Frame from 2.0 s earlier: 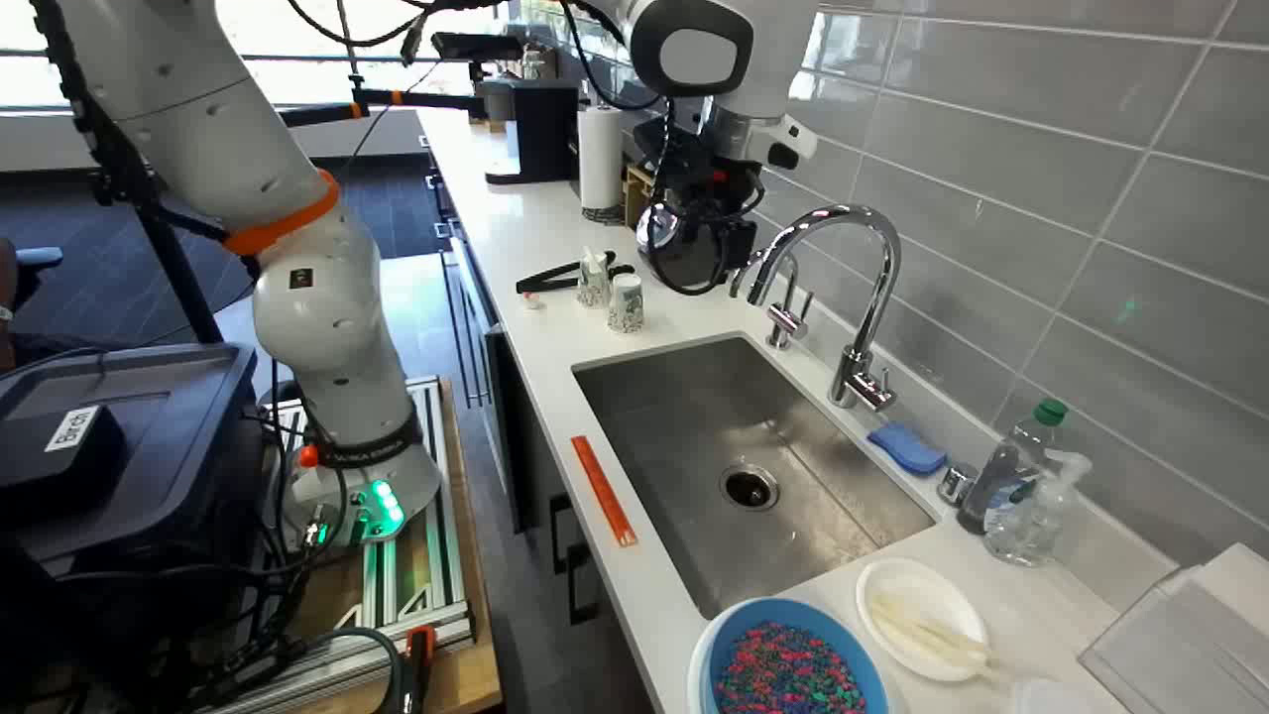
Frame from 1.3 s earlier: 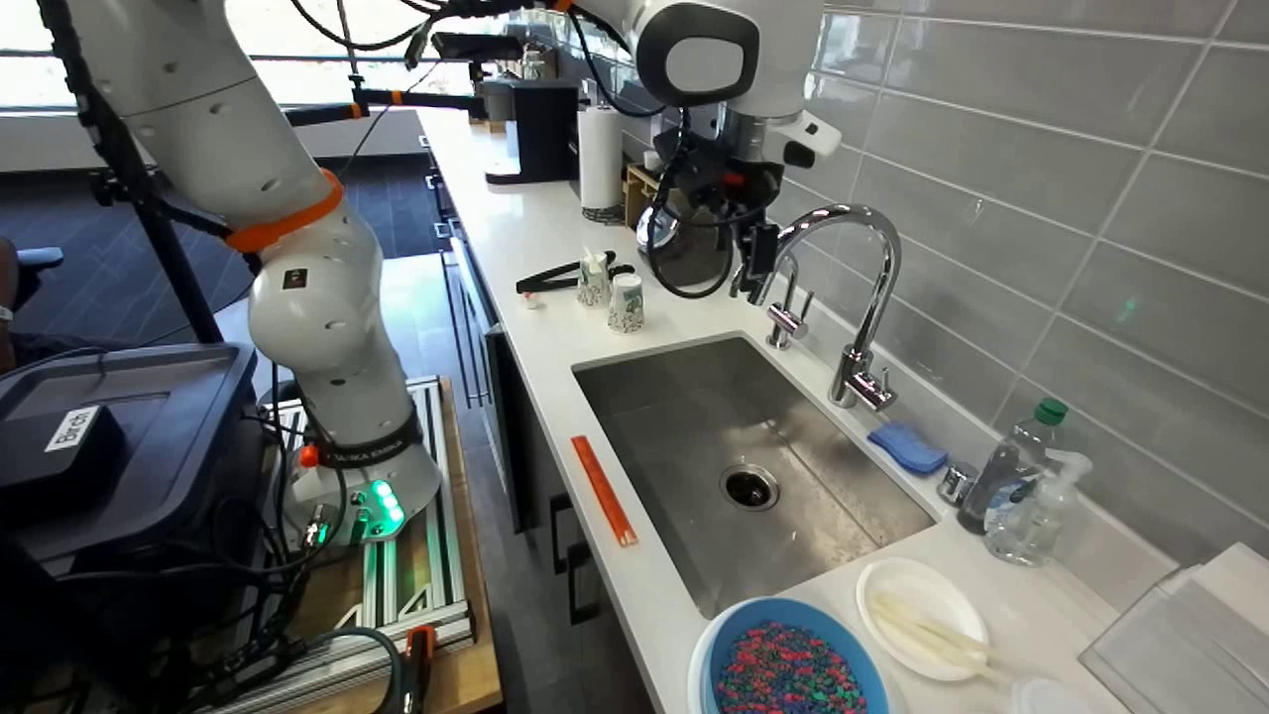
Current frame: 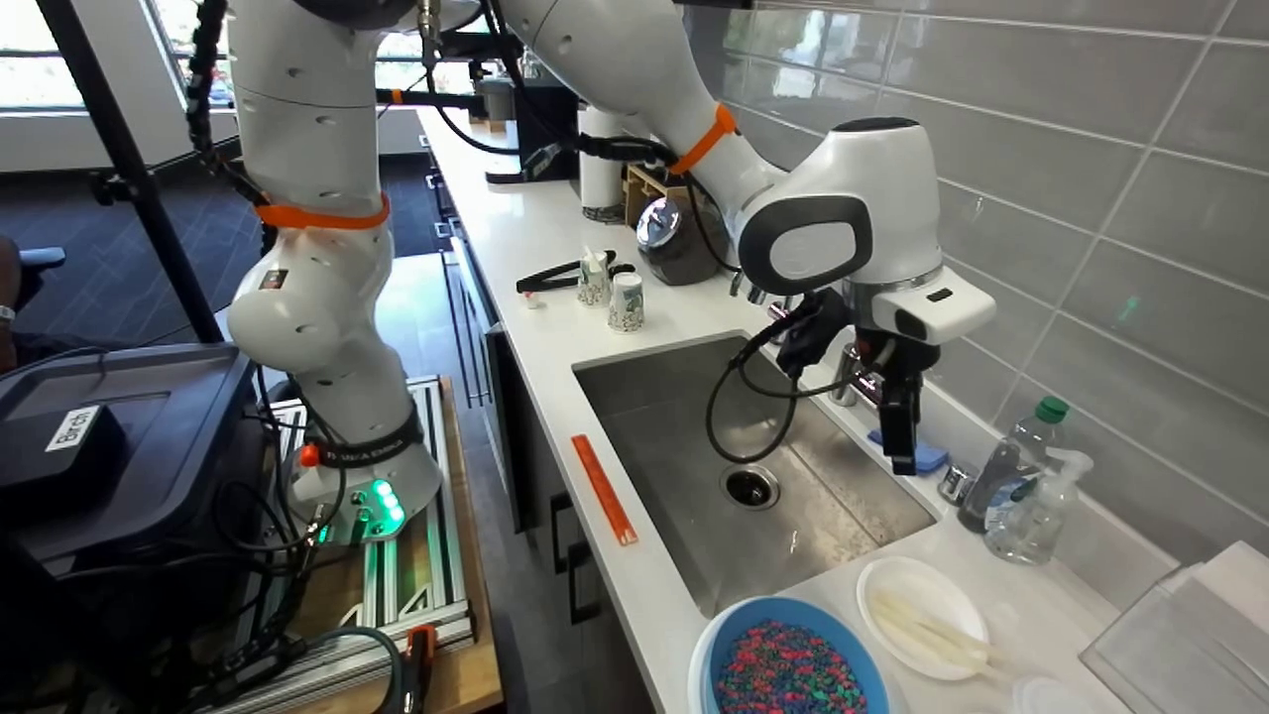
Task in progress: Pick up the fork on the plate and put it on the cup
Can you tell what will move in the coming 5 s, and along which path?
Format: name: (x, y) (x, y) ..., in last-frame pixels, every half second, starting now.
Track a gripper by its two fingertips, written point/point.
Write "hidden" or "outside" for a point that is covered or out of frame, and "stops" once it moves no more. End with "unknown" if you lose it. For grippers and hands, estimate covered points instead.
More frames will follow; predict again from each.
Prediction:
gripper: (905, 473)/(908, 425) (897, 487)/(901, 438) (886, 537)/(893, 489) (890, 551)/(898, 502) (890, 571)/(900, 522) (887, 616)/(903, 568) (891, 632)/(910, 584) (899, 646)/(922, 604) (898, 649)/(920, 616) (900, 649)/(917, 626) (903, 647)/(916, 629)

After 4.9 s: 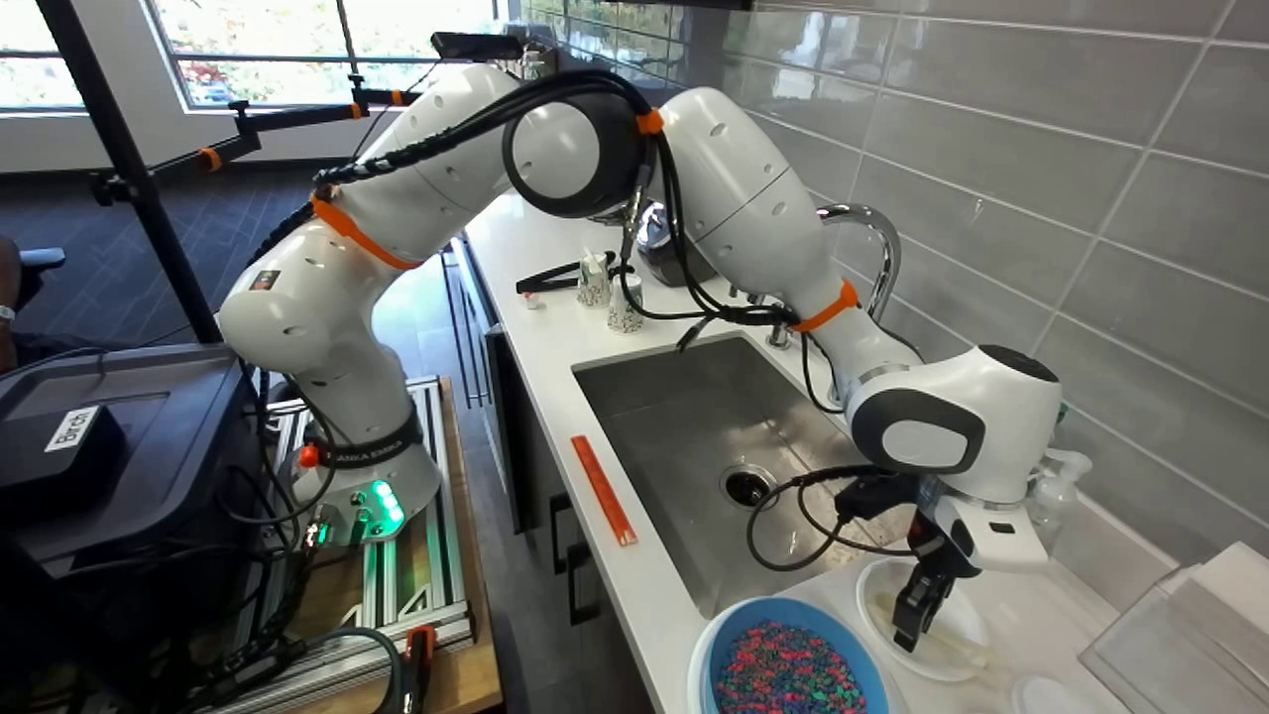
cream plastic fork: (938, 643) (935, 648) (933, 653) (936, 651) (944, 644) (951, 637) (979, 597) (963, 517) (873, 449) (787, 395) (740, 361)
gripper: (903, 647)/(916, 629) (903, 647)/(916, 628) (904, 642)/(911, 631) (900, 643)/(908, 630) (904, 638)/(908, 633) (926, 629)/(930, 623) (960, 597)/(962, 591) (942, 523)/(940, 516) (856, 452)/(852, 446) (768, 406)/(763, 401) (735, 365)/(729, 362)

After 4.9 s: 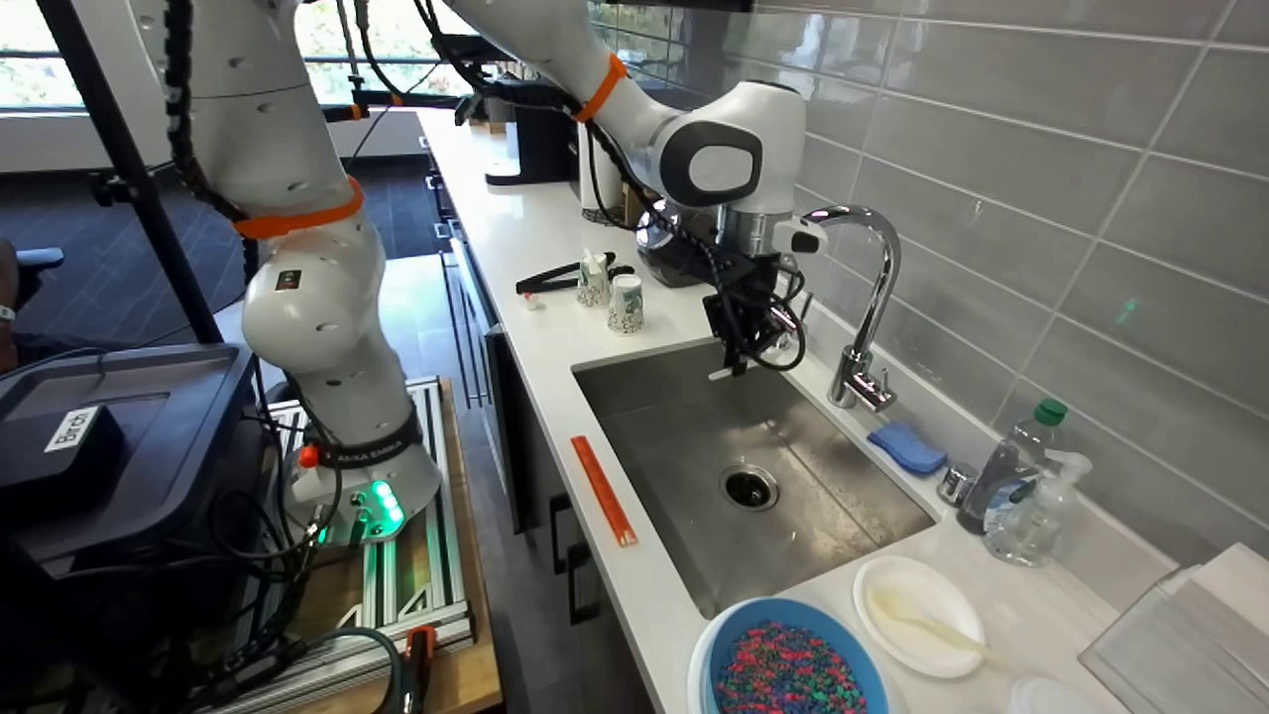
cream plastic fork: (742, 365) (735, 351) (726, 343) (688, 332) (669, 320) (656, 306) (645, 291) (641, 285) stops
gripper: (738, 375)/(732, 371) (733, 359)/(727, 356) (725, 354)/(719, 351) (688, 339)/(681, 338) (671, 323)/(664, 322) (659, 306)/(652, 307) (648, 289)/(641, 289) (644, 284)/(638, 284) stops

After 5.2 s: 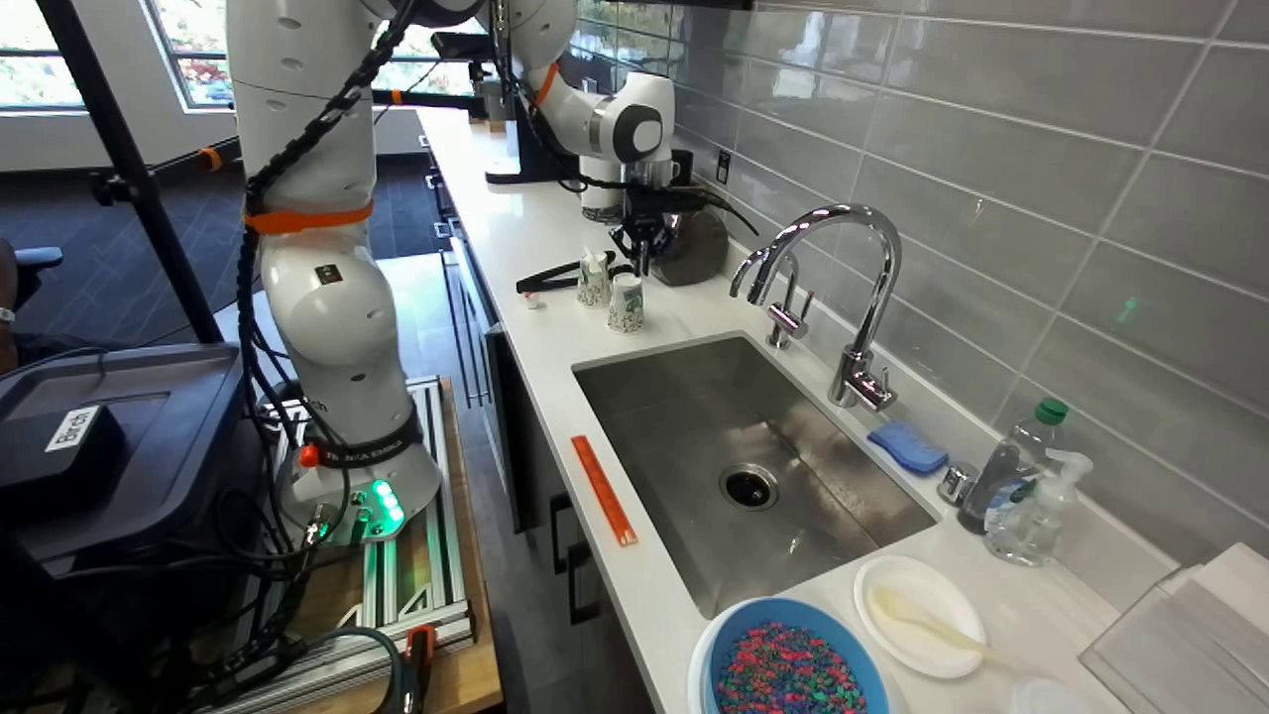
gripper: (645, 275)/(639, 276) (636, 276)/(631, 276) (637, 278)/(632, 279) (635, 280)/(630, 281) (633, 279)/(628, 280) (633, 280)/(628, 281) (632, 282)/(627, 283) (633, 282)/(623, 284) (644, 276)/(613, 282) (647, 268)/(610, 274) (653, 254)/(613, 259)

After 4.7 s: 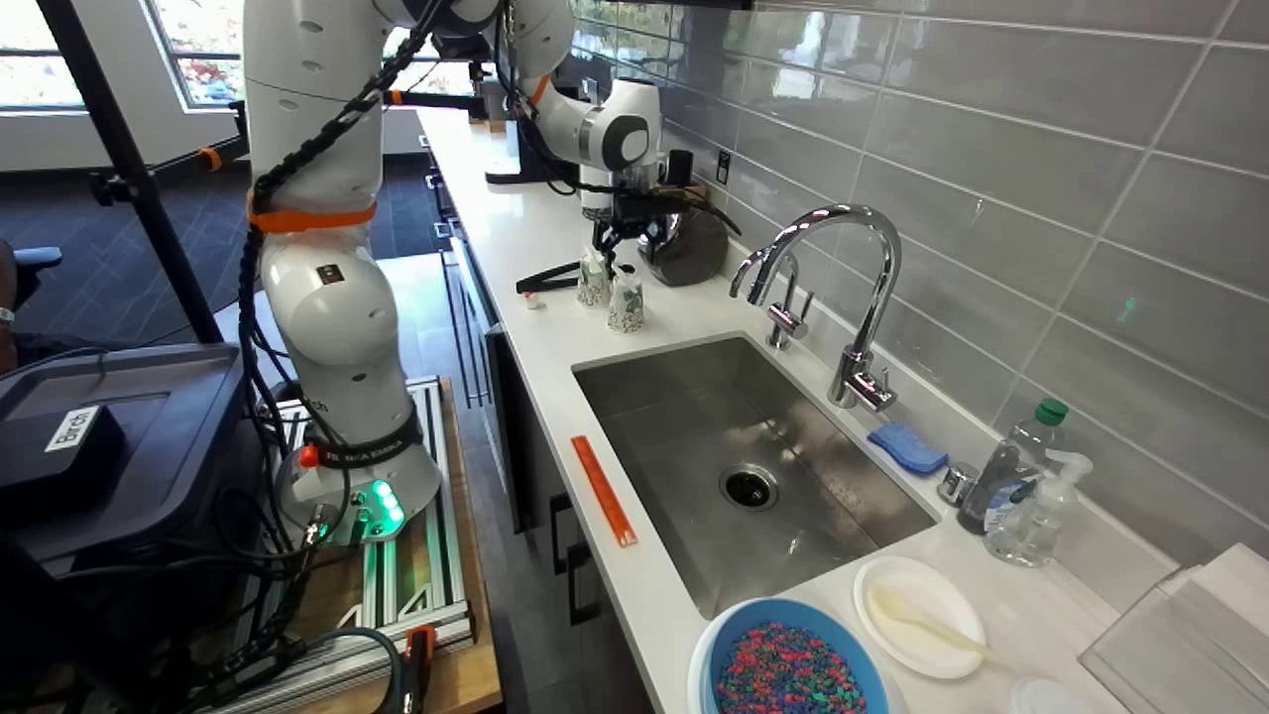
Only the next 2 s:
gripper: (650, 261)/(611, 267) (653, 250)/(611, 254) (640, 245)/(595, 242) (629, 240)/(584, 235) (622, 236)/(578, 229)

